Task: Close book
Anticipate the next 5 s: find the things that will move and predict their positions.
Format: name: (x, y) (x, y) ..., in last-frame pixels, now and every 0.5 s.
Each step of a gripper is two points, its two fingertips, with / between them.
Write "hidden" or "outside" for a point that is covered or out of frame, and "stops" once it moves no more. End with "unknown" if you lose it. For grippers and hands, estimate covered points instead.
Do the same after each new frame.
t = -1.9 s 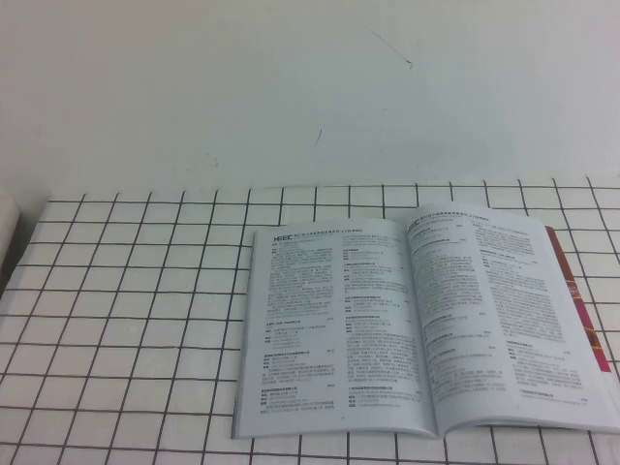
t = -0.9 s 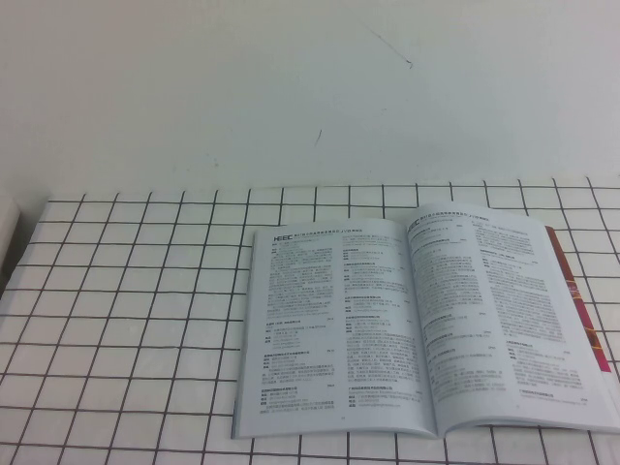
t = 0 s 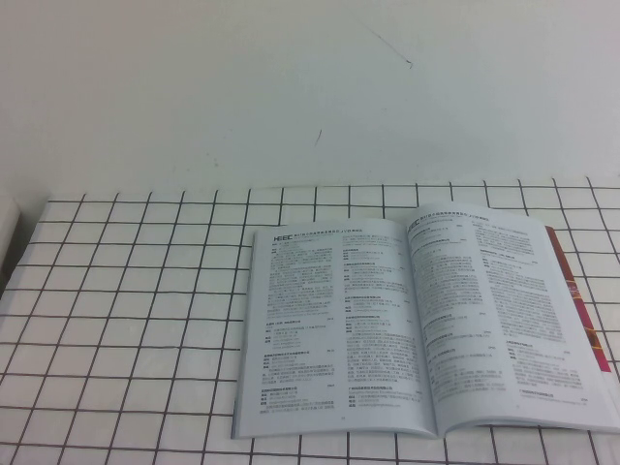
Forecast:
left gripper: outside outside outside outside outside outside (67, 319)/(59, 298) (202, 316)/(187, 284) (235, 316)/(216, 286) (245, 337)/(232, 309) (289, 330)/(280, 303)
right gripper: outside outside outside outside outside outside outside (546, 290)/(542, 276) (458, 287)/(452, 274) (451, 315)/(445, 303) (451, 324)/(445, 312)

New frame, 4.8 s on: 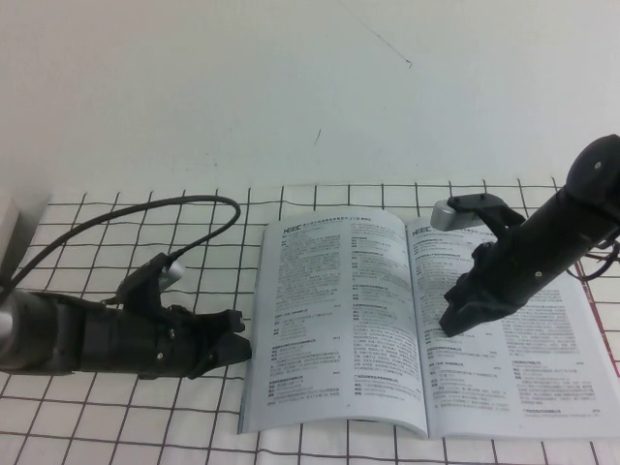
white softcover catalog book: (424, 325) (423, 323) (423, 322) (424, 324) (429, 323) (438, 320) (447, 318) (497, 311) (519, 322) (519, 329) (519, 329)
left gripper: (251, 350)/(242, 323) (346, 300)/(337, 273) (410, 261)/(404, 233) (351, 268)/(361, 237) (323, 287)/(341, 256) (316, 314)/(337, 285) (309, 341)/(332, 315) (340, 230)/(359, 205) (205, 181)/(214, 155) outside outside
right gripper: (447, 332)/(441, 321) (458, 311)/(453, 299) (470, 287)/(464, 274) (481, 250)/(474, 236) (478, 260)/(470, 244) (464, 301)/(457, 282) (451, 342)/(444, 320) (515, 223)/(507, 205) outside outside outside

